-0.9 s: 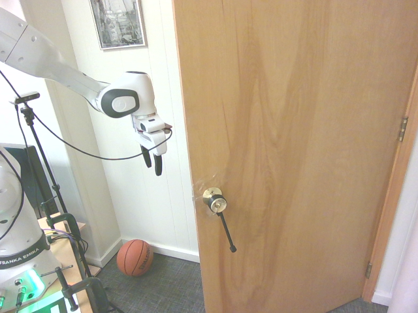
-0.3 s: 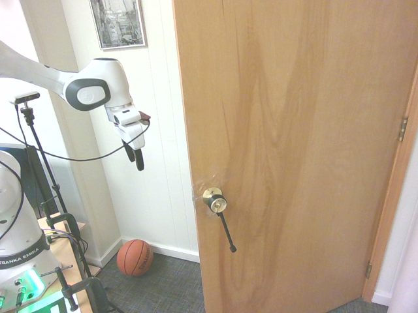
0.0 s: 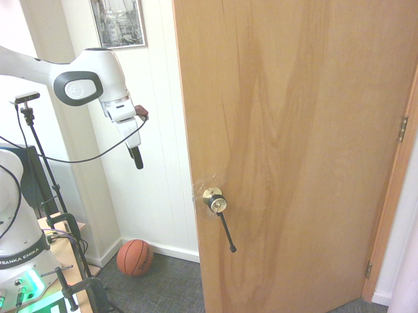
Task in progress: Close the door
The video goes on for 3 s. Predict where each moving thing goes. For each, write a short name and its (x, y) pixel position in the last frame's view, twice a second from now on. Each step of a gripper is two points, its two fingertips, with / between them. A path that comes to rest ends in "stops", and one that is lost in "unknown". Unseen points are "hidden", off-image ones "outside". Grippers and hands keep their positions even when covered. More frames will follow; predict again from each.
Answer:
wooden door: (291, 146) (291, 146) (291, 146) (290, 146) (289, 145) (290, 143) (297, 135)
gripper: (141, 167)/(135, 157) (146, 178)/(144, 163) (150, 194)/(152, 173) (199, 184)/(199, 162) (221, 173)/(218, 153) (224, 150)/(218, 134) (222, 124)/(214, 113)

